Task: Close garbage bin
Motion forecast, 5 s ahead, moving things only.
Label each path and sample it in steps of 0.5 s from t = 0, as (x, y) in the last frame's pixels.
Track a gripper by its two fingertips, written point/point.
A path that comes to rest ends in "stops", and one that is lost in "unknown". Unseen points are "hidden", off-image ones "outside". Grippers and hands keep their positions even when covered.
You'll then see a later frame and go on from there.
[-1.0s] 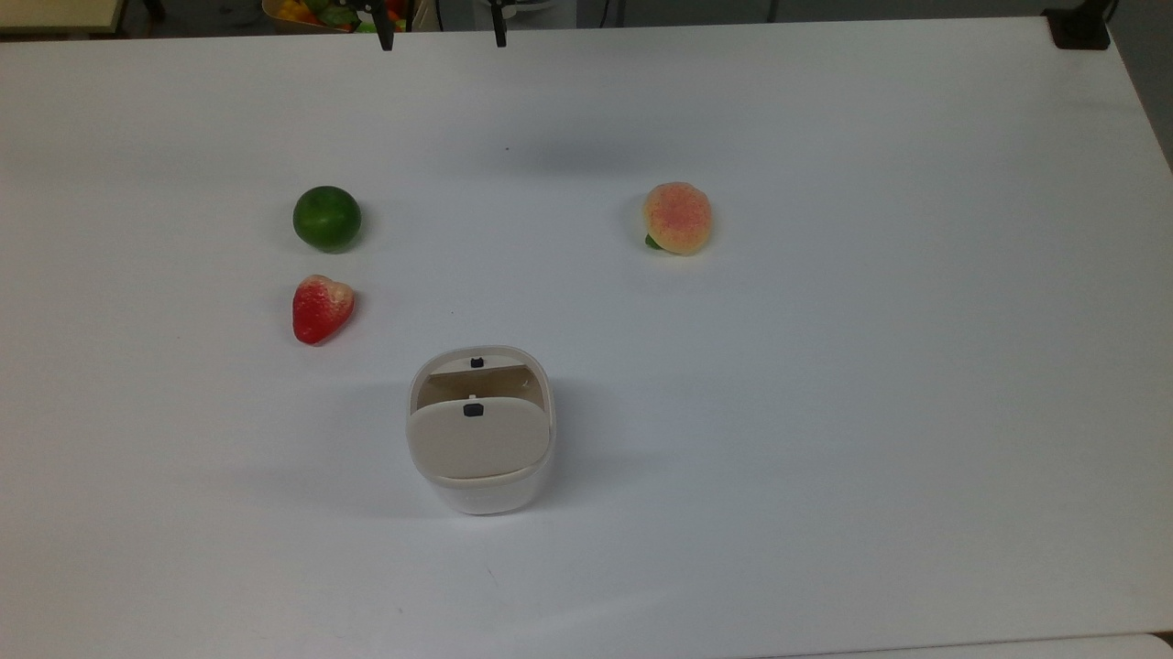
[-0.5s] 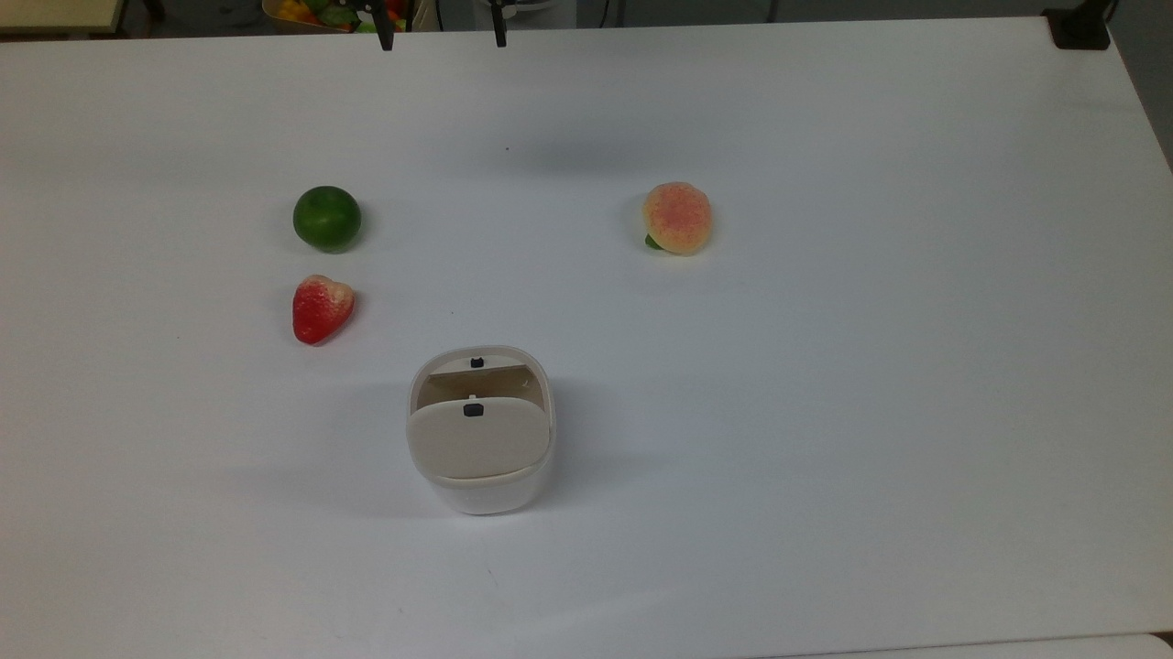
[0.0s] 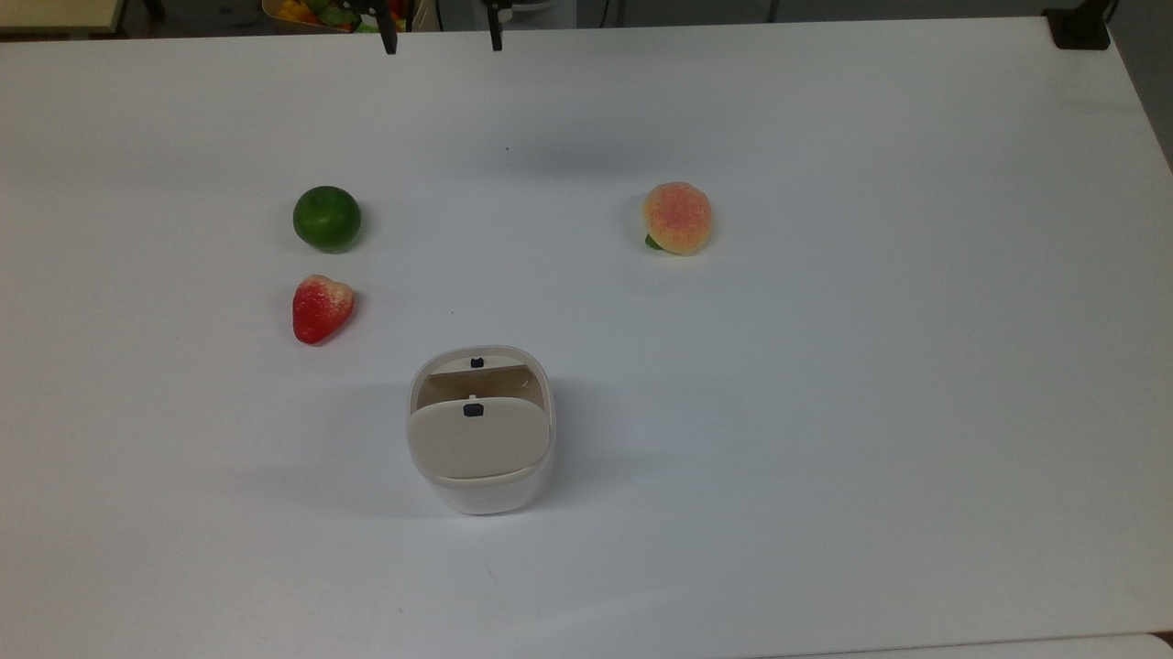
gripper: (396, 50)/(495, 46) (440, 68)/(452, 68) (439, 97)/(440, 97) (416, 172)/(417, 172) (404, 249)/(405, 249) (406, 336)/(407, 336) (420, 410)/(421, 410) (441, 429)/(442, 429) (436, 430)/(438, 430) (452, 396)/(453, 396) (469, 378)/(470, 378)

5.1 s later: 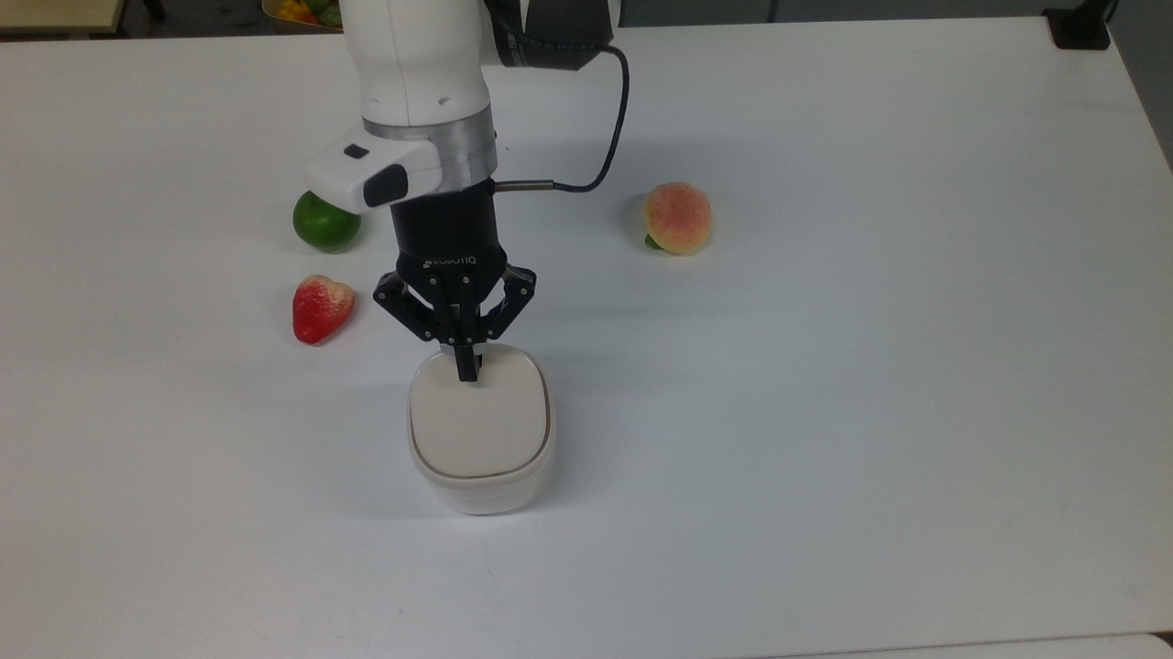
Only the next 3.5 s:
gripper: (471, 378)/(471, 378) (482, 372)/(483, 372) (485, 371)/(486, 371) (485, 370)/(486, 370) (484, 351)/(485, 351) (460, 222)/(513, 220) (431, 83)/(534, 82) outside

